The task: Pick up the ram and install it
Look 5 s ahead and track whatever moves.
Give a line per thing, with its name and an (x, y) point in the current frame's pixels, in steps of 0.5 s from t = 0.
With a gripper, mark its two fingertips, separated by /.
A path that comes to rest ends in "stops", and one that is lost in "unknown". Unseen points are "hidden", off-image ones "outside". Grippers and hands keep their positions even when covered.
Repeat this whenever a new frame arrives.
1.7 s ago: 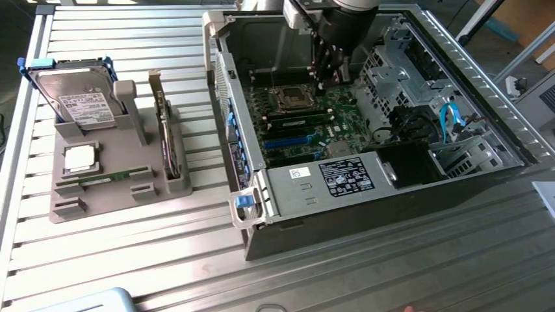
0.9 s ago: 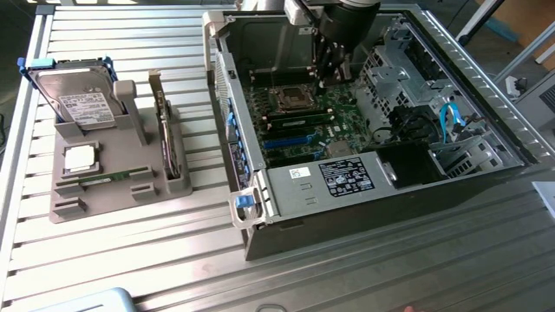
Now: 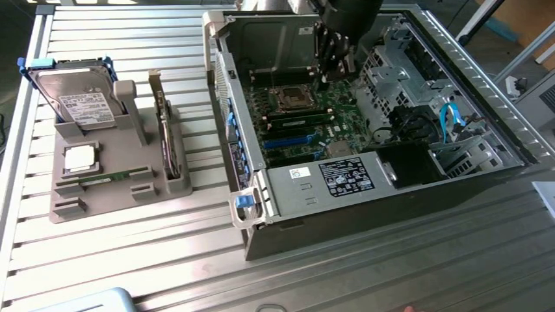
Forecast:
gripper: (323, 86)/(323, 86) (324, 82)/(324, 83) (327, 78)/(327, 78) (329, 75)/(329, 75) (331, 72)/(331, 72) (333, 69)/(334, 69) (333, 68)/(333, 68) (331, 64)/(331, 64) (333, 61)/(333, 61) stops

